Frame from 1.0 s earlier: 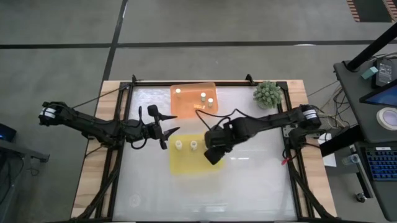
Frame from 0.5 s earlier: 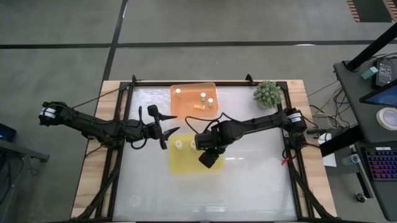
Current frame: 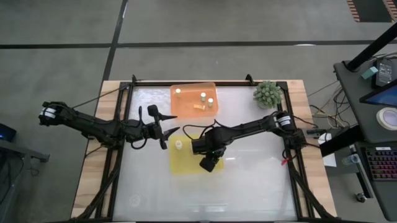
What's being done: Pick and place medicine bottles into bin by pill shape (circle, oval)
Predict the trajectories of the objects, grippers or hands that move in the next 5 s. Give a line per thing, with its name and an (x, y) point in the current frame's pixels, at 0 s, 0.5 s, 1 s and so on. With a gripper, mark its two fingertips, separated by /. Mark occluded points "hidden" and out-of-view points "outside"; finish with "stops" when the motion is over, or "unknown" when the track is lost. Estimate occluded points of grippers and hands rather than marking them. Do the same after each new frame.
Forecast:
robot's left gripper: (177, 117)/(179, 126) (177, 116)/(180, 126) (177, 116)/(180, 126) (177, 117)/(180, 126) (177, 117)/(180, 126) (176, 115)/(179, 125) (168, 118)/(171, 129) (155, 119)/(157, 129) (145, 117)/(146, 123) (148, 121)/(149, 124) (151, 125)/(152, 127)
robot's right gripper: (213, 160)/(215, 156) (212, 160)/(214, 156) (212, 159)/(214, 155) (210, 158)/(212, 154) (209, 160)/(212, 155) (208, 152)/(211, 146) (204, 143)/(204, 135) (215, 129)/(215, 123) (231, 122)/(232, 118) (247, 121)/(247, 119) (254, 123)/(254, 122)

